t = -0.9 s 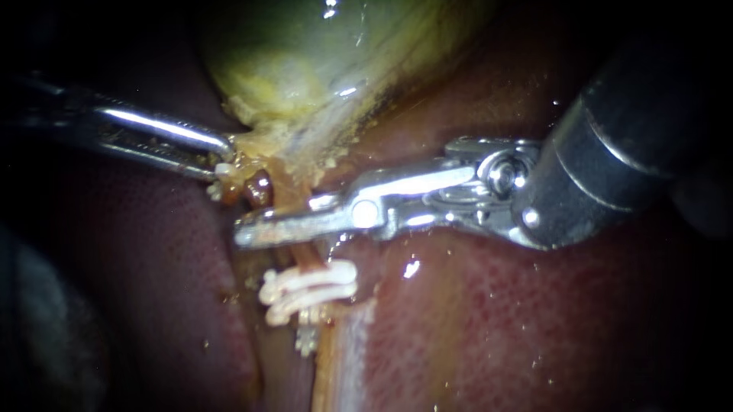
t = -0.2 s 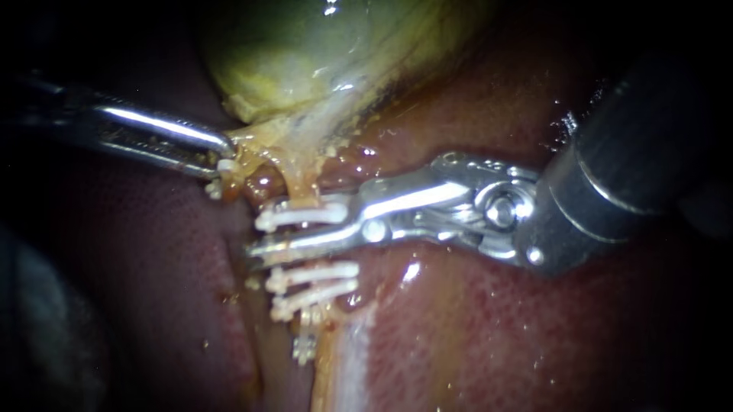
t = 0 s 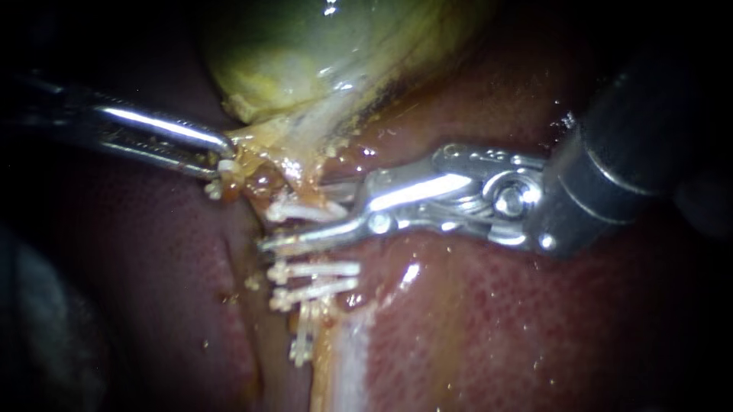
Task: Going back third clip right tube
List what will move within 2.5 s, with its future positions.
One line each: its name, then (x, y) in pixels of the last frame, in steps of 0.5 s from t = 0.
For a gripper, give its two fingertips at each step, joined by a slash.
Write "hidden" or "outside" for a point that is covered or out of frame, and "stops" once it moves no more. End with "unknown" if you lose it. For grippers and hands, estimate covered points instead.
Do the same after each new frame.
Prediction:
white surgical clip: (307, 211) (304, 216) (302, 219) (302, 219) (309, 220) (334, 228)
green gallbladder with tubes: (334, 72) (334, 72) (334, 72) (334, 72) (337, 74) (348, 80)
left gripper: (234, 150)/(219, 175) (233, 150)/(218, 176) (233, 150)/(218, 176) (233, 151)/(218, 176) (245, 152)/(231, 177) (286, 154)/(274, 181)
right gripper: (277, 195)/(259, 246) (307, 193)/(290, 251) (351, 193)/(339, 261) (410, 195)/(407, 276) (438, 198)/(440, 279) (443, 199)/(443, 280)

